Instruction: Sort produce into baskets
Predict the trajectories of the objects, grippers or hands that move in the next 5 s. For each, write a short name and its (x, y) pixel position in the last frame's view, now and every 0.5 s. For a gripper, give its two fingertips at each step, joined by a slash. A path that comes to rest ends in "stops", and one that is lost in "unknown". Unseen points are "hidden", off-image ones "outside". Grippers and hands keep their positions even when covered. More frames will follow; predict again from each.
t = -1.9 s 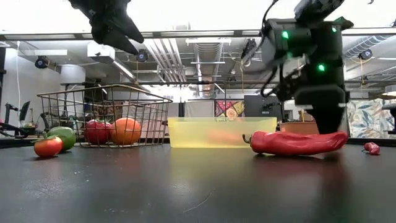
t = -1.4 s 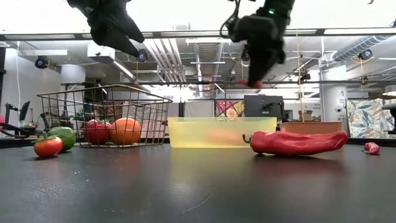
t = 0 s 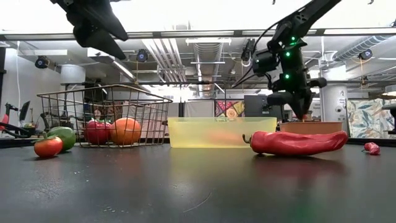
left gripper: (125, 59)/(127, 40) (118, 67)/(121, 47) (110, 68)/(110, 44) (114, 65)/(114, 42) (127, 52)/(123, 31) (137, 42)/(131, 22) (140, 42)/(134, 22) stops
right gripper: (301, 120)/(306, 118) (295, 119)/(303, 117) (271, 105)/(278, 103) (270, 90)/(277, 90) (338, 74)/(343, 72) (392, 61)/(395, 57) outside outside outside outside outside

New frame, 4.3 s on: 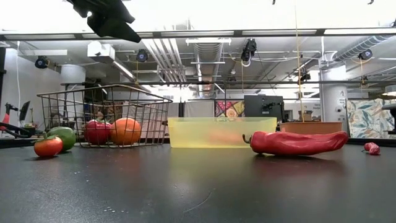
beige potato: hidden hidden hidden hidden hidden (252, 78) (235, 109) (231, 119) (230, 137) stops
left gripper: (140, 42)/(134, 21) (140, 42)/(135, 22) (140, 42)/(135, 22) (141, 42)/(136, 21) (141, 41)/(137, 20) (141, 40)/(137, 19) (138, 47)/(135, 25) (133, 57)/(132, 33) (131, 61)/(130, 38) stops
right gripper: outside outside outside outside outside (243, 76)/(259, 79) (228, 107)/(242, 108) (222, 113)/(238, 110) (218, 106)/(232, 107) (230, 98)/(242, 99) (273, 104)/(280, 99)

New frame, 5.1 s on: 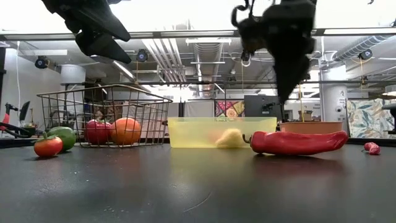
small dark red chili: (372, 149) (372, 149) (372, 149) (373, 149) (375, 149) (376, 149) (324, 124) (267, 88) (269, 85) (290, 106) (302, 111)
right gripper: (282, 105)/(287, 99) (355, 112)/(360, 110) (353, 123)/(376, 126) (360, 134)/(377, 135) (367, 144)/(379, 144) (373, 154)/(380, 152) (319, 129)/(326, 125) (263, 90)/(269, 87) (266, 86)/(271, 85) (287, 106)/(292, 105) (298, 111)/(304, 110)

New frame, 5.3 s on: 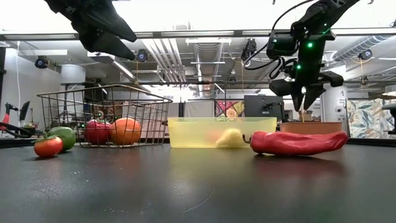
small red tomato: (48, 147) (48, 147) (48, 147) (48, 147) (48, 147) (48, 142) (53, 115) (70, 94) (95, 76) (115, 68) (115, 93)
left gripper: (134, 59)/(136, 40) (113, 70)/(112, 42) (88, 102)/(88, 79) (63, 139)/(64, 124) (51, 159)/(52, 151) (59, 150)/(58, 145) (65, 123)/(63, 118) (81, 101)/(79, 96) (103, 82)/(102, 78) (121, 71)/(120, 68) (119, 92)/(119, 90)
right gripper: (297, 111)/(305, 110) (281, 95)/(290, 94) (275, 89)/(284, 89) (271, 86)/(280, 86) (268, 84)/(277, 85) (268, 84)/(276, 84) (267, 83)/(276, 84) stops

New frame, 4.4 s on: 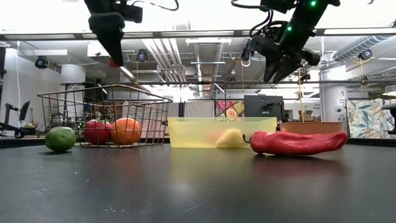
small red tomato: (115, 63) (115, 88) (116, 113) (129, 129) (137, 130) stops
left gripper: (121, 67)/(120, 64) (119, 88)/(119, 86) (117, 109)/(119, 108) (117, 94)/(121, 90) (113, 62)/(116, 54) (109, 51)/(111, 41) (109, 52)/(111, 42) (108, 52)/(110, 43) (110, 53)/(111, 44) stops
right gripper: (265, 82)/(274, 83) (265, 82)/(274, 83) (265, 82)/(274, 83) (265, 82)/(274, 83) (257, 74)/(266, 76) (262, 76)/(267, 76) (280, 88)/(277, 83) (293, 102)/(286, 92) (291, 121)/(288, 114) (288, 141)/(290, 135) (287, 146)/(289, 142)

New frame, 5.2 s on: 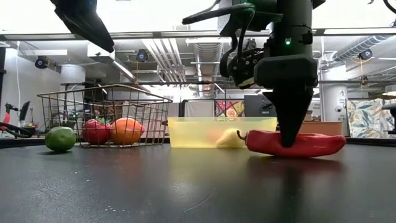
beige potato: (230, 139) (230, 139) (230, 139) (230, 139) (227, 139) (221, 139) stops
long red pepper: (294, 144) (260, 120) (226, 96) (216, 96) (215, 116) (207, 138) stops
right gripper: (287, 147)/(289, 144) (255, 123)/(260, 119) (224, 98)/(231, 94) (214, 98)/(222, 93) (216, 102)/(225, 99) (222, 92)/(232, 92) (261, 90)/(270, 90) (290, 108)/(299, 106) (305, 134)/(314, 129) (300, 146)/(310, 141) (304, 145)/(310, 142)

